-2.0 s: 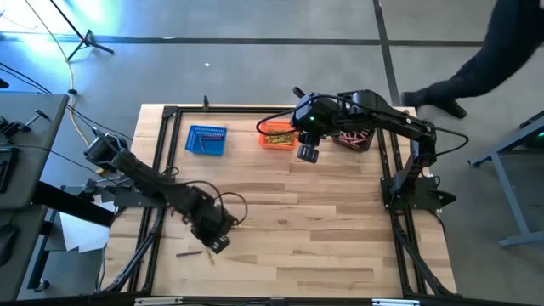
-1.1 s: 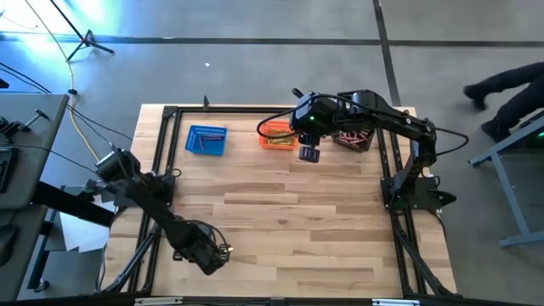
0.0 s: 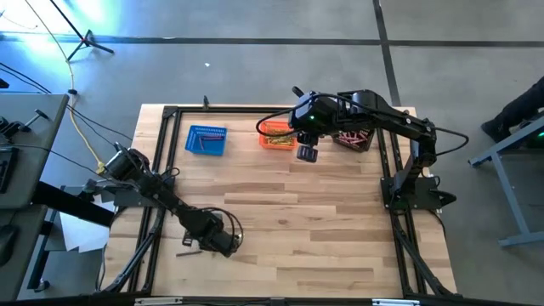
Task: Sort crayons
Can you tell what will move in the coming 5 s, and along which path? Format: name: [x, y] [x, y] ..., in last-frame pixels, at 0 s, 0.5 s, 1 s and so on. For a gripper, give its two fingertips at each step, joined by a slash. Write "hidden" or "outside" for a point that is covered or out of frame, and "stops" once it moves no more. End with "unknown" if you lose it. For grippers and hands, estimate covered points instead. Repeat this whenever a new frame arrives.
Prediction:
robot's left gripper: [215, 243]/[215, 243] [229, 223]/[229, 223] [258, 171]/[258, 171] [276, 139]/[276, 139] [275, 125]/[275, 125] [283, 121]/[283, 121] [280, 122]/[281, 123] [284, 137]/[286, 140] [246, 216]/[245, 216] [202, 262]/[202, 265] [195, 251]/[195, 254]

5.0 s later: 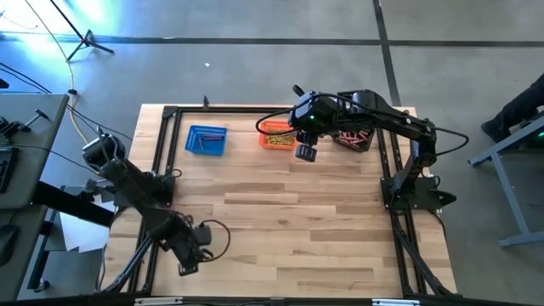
robot's left gripper: [195, 251]/[195, 254] [189, 251]/[189, 254] [188, 251]/[188, 254] [189, 253]/[189, 255] [198, 252]/[198, 252] [238, 202]/[238, 202] [228, 132]/[228, 132] [209, 118]/[209, 118] [207, 128]/[208, 129] [209, 138]/[210, 139] [212, 143]/[216, 146]

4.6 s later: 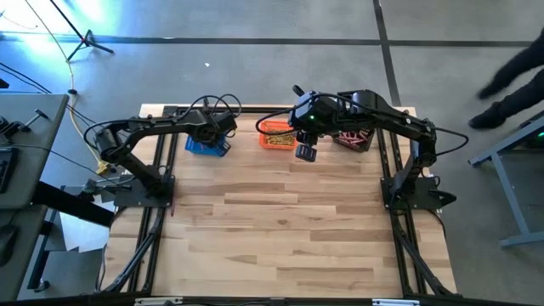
reddish purple crayon: [173, 207] [173, 207] [173, 207] [173, 207] hidden hidden hidden hidden hidden [205, 137] [204, 124]
robot's left gripper: [209, 137]/[211, 139] [217, 147]/[221, 151] [243, 164]/[246, 167] [204, 205]/[209, 207] [177, 211]/[183, 211] [173, 213]/[179, 213] [169, 211]/[175, 211] [172, 210]/[174, 210] [196, 200]/[196, 200] [210, 145]/[210, 145] [205, 126]/[205, 126]

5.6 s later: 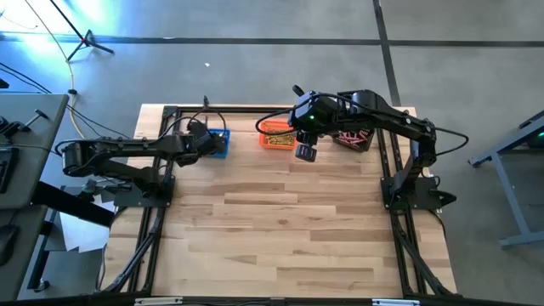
robot's left gripper: [206, 134]/[206, 134] [214, 133]/[214, 133] [209, 136]/[212, 138] [227, 149]/[229, 151] [243, 149]/[244, 152] [234, 165]/[233, 169] [214, 163]/[213, 168] [195, 169]/[193, 173] [198, 176]/[196, 181] [212, 180]/[210, 185] [216, 166]/[215, 170]

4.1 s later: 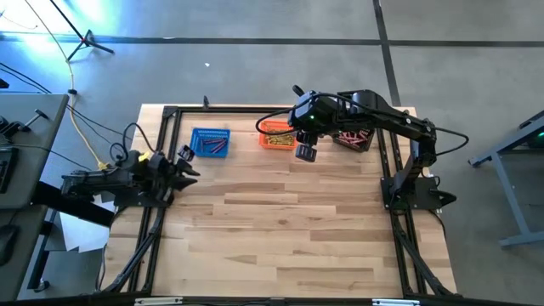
robot's left gripper: [199, 177]/[197, 181] [213, 181]/[212, 185] [216, 166]/[215, 169] [216, 166]/[216, 170] [215, 157]/[216, 160] [207, 138]/[209, 140] [199, 128]/[201, 130] stops
robot's right gripper: [293, 133]/[294, 127] [293, 133]/[294, 127] [293, 134]/[294, 127] [293, 134]/[294, 127] [293, 134]/[294, 127] [293, 134]/[294, 127] [293, 133]/[294, 127] [298, 129]/[299, 123] [320, 149]/[321, 143] [335, 159]/[336, 154] [347, 155]/[349, 150]

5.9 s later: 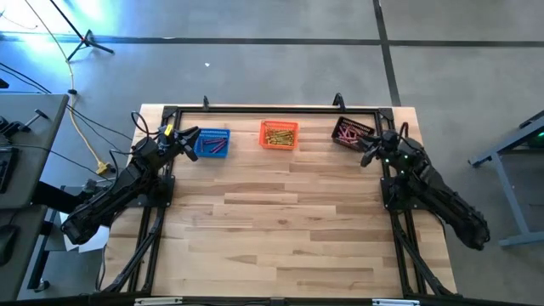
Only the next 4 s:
robot's right gripper: [356, 138]/[359, 135] [365, 130]/[369, 128] stops

